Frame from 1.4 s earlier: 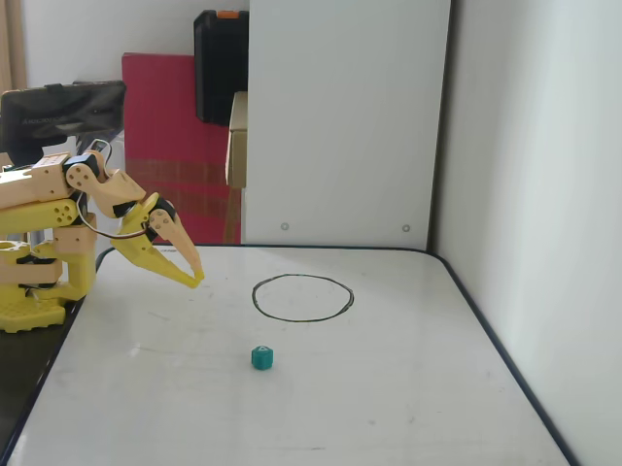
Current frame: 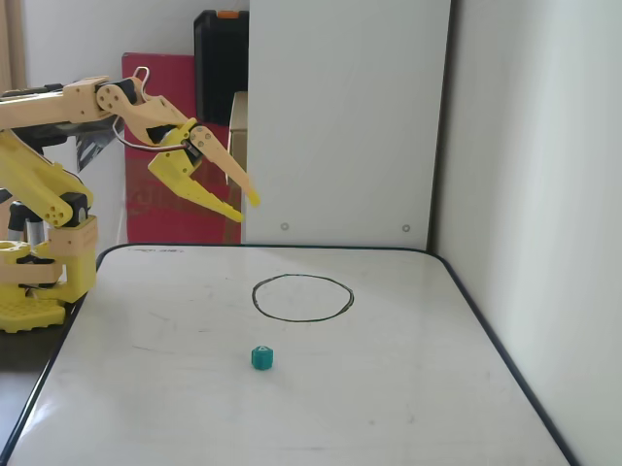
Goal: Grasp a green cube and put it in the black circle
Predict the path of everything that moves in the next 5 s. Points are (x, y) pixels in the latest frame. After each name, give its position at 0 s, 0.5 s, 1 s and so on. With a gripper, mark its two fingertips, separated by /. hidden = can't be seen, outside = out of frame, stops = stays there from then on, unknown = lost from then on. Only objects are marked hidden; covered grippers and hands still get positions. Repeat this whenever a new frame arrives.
small green cube: (262, 357) (262, 357) (262, 357) (262, 357) (262, 357) (262, 357) (262, 357) (259, 356) (259, 344) (285, 285) (302, 251)
gripper: (247, 217)/(253, 211) (240, 261)/(246, 259) (237, 297)/(247, 298) (257, 316)/(270, 317) (258, 333)/(275, 335) (255, 350)/(274, 353) (251, 355)/(271, 359) (250, 358)/(268, 362) (254, 354)/(262, 356) (293, 252)/(301, 251) (295, 268)/(303, 266)

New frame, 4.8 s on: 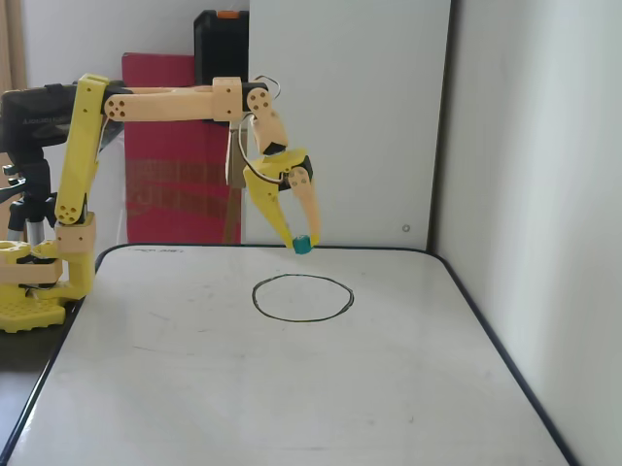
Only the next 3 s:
small green cube: (302, 245) (301, 260) (300, 274) (298, 289) stops
gripper: (299, 249)/(307, 248) (293, 283)/(301, 282) (292, 290)/(301, 290) (288, 259)/(305, 257) (229, 175)/(229, 174) (204, 259)/(205, 258) (197, 286)/(197, 286)

